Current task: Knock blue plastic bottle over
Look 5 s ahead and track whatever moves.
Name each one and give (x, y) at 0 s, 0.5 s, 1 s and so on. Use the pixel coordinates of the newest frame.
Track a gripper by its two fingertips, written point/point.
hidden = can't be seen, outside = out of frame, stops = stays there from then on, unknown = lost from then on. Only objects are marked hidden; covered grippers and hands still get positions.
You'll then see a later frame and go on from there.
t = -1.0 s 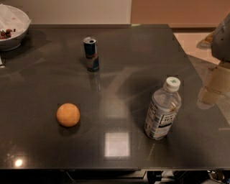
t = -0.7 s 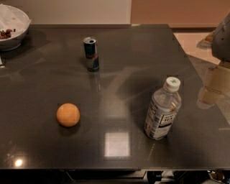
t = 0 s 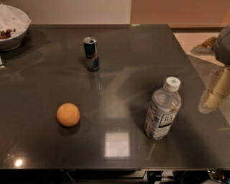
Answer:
clear plastic bottle with white cap: (162, 111) (162, 111) (162, 111) (162, 111) (162, 111) (162, 112) (162, 107) (164, 100) (166, 96) stops
robot gripper: (203, 111)/(192, 52) (201, 118)/(180, 57) (193, 128)/(167, 63) (184, 131)/(161, 72) (176, 134)/(154, 80) (164, 121)/(152, 93) (162, 114)/(153, 88) (160, 107)/(154, 81) (159, 103)/(156, 77) (159, 104)/(156, 78) (157, 104)/(154, 79)

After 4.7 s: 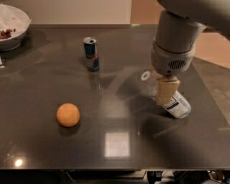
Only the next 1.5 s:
clear plastic bottle with white cap: (167, 96) (165, 97) (164, 100) (158, 104)
robot gripper: (159, 104)/(156, 78) (156, 105)/(153, 79) (154, 108)/(151, 83) (159, 126)/(148, 79)

